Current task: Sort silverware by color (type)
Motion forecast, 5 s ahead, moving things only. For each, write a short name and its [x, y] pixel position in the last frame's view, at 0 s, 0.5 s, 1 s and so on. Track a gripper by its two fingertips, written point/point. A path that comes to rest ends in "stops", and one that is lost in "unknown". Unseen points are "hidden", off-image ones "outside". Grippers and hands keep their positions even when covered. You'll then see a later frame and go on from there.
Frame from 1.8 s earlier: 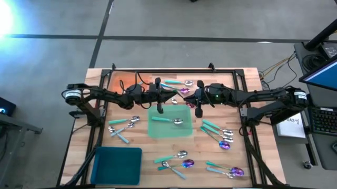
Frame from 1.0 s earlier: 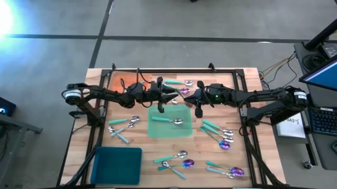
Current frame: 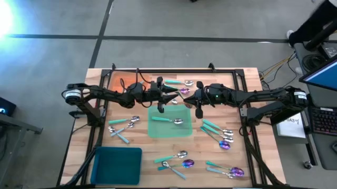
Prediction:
iridescent spoon with pink bowl: [180, 95] [180, 95] [180, 94] [180, 94] [179, 97] [174, 120] [153, 143] [123, 156] [111, 162] [113, 161] [114, 161]
robot's left gripper: [178, 90]/[178, 94] [178, 89]/[179, 93] [181, 90]/[181, 91] [181, 89]/[181, 89] [180, 90]/[180, 90] [177, 110]/[177, 110] [158, 131]/[158, 131] [127, 142]/[127, 142] [125, 148]/[125, 148] [122, 151]/[123, 153] [134, 132]/[137, 136]
robot's right gripper: [183, 101]/[183, 100] [183, 100]/[183, 100] [183, 99]/[183, 99] [183, 98]/[183, 96] [187, 93]/[189, 88] [187, 96]/[188, 93] [186, 98]/[188, 95] [187, 98]/[188, 95] [187, 98]/[188, 95] [187, 98]/[188, 95] [189, 92]/[191, 89]

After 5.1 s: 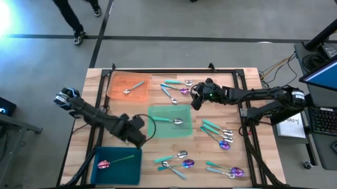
robot's left gripper: [136, 128]/[139, 132] [141, 115]/[143, 119] [145, 110]/[147, 114] [144, 107]/[146, 111] [155, 99]/[156, 103] [161, 97]/[161, 101] [168, 92]/[168, 96] [167, 93]/[167, 97] [166, 93]/[166, 97] [161, 96]/[161, 100] [164, 93]/[164, 97]
robot's right gripper: [190, 93]/[193, 89] [195, 92]/[198, 89] [197, 90]/[200, 87] [198, 87]/[202, 85] stops

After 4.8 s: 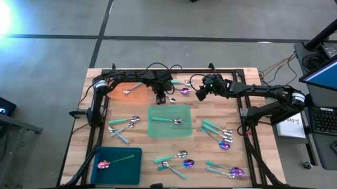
small blue-handled spoon: [167, 96] [167, 95] [167, 95] [166, 95] [160, 93] [143, 86] [135, 86] [140, 88] [140, 88] [140, 88] hidden
robot's left gripper: [162, 94]/[163, 98] [163, 94]/[163, 97] [163, 95]/[163, 98] [164, 96]/[164, 96] [162, 93]/[162, 93] [143, 87]/[144, 87] [131, 83]/[132, 84] [136, 82]/[137, 84] [157, 82]/[158, 84] [159, 89]/[160, 92] [159, 91]/[160, 94]
robot's right gripper: [200, 86]/[203, 83] [200, 86]/[203, 83] [200, 86]/[203, 83] [200, 86]/[203, 83] [200, 86]/[203, 83] [200, 87]/[204, 84] [200, 87]/[204, 84] [202, 89]/[206, 86] [208, 103]/[211, 101] [212, 124]/[213, 121] [216, 130]/[218, 126]

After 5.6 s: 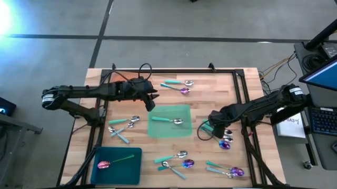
mint-handled spoon: [218, 128] [218, 127] [218, 125] [203, 119] [187, 113] [175, 110] [171, 110] [170, 109] [170, 112] [169, 116] [170, 124]
robot's left gripper: [157, 92]/[159, 95] [157, 92]/[158, 95] [157, 95]/[158, 98] [163, 101]/[164, 104] [166, 105]/[166, 109] [171, 106]/[171, 110] [171, 107]/[171, 109] [171, 107]/[171, 109] [171, 109]/[171, 111] [170, 111]/[170, 112] [169, 113]/[169, 115]
robot's right gripper: [218, 128]/[220, 124] [217, 128]/[218, 126] [218, 126]/[218, 126] [204, 115]/[204, 114] [180, 108]/[180, 107] [171, 110]/[171, 109] [170, 110]/[170, 109] [172, 113]/[173, 107] [186, 112]/[188, 106] [203, 114]/[206, 110] [206, 122]/[207, 118]

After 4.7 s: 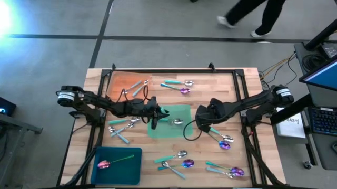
mint-handled spoon: [168, 118] [171, 128] [172, 127] [172, 127] [172, 127] [172, 127] [170, 127] stops
iridescent spoon with purple bowl: [216, 139] [216, 139] [216, 139] [216, 139] [216, 139] [216, 137] [203, 138] [196, 138] [190, 138] [183, 138] [183, 138]
robot's left gripper: [169, 112]/[169, 114] [169, 113]/[169, 115] [170, 116]/[170, 118] [172, 122]/[172, 124] [172, 133]/[172, 135] [171, 135]/[170, 138] [170, 140]/[170, 143] [180, 139]/[179, 143] [183, 139]/[182, 146] [182, 136]/[181, 143] [184, 134]/[184, 140]
robot's right gripper: [204, 117]/[206, 112] [208, 128]/[209, 124] [213, 134]/[215, 131] [213, 139]/[215, 136] [213, 138]/[215, 135] [214, 137]/[214, 137] [200, 137]/[200, 137] [186, 139]/[186, 139] stops

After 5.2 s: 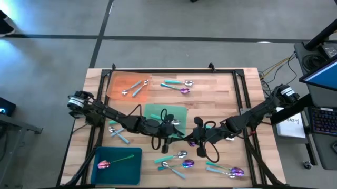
mint-handled spoon: [168, 128] [168, 128] [163, 127] [158, 125] stops
iridescent spoon with purple bowl: [183, 138] [183, 138] [173, 135] [163, 132] [146, 139] [125, 153] [114, 162] [119, 164] stops
translucent green tray: [165, 121] [165, 121] [162, 121] [158, 120] stops
robot's left gripper: [184, 135]/[184, 139] [185, 136]/[185, 137] [184, 131]/[184, 132] [169, 126]/[169, 126] [135, 134]/[135, 135] [114, 154]/[114, 155] [112, 156]/[114, 160] [137, 157]/[138, 162] [145, 153]/[145, 158] stops
robot's right gripper: [185, 140]/[185, 139] [185, 140]/[185, 139] [186, 141]/[186, 136] [195, 136]/[196, 130] [198, 134]/[198, 129] [197, 132]/[198, 128] [199, 134]/[200, 130] [215, 143]/[217, 139] [220, 159]/[221, 155] [216, 174]/[217, 170] [214, 173]/[215, 169]

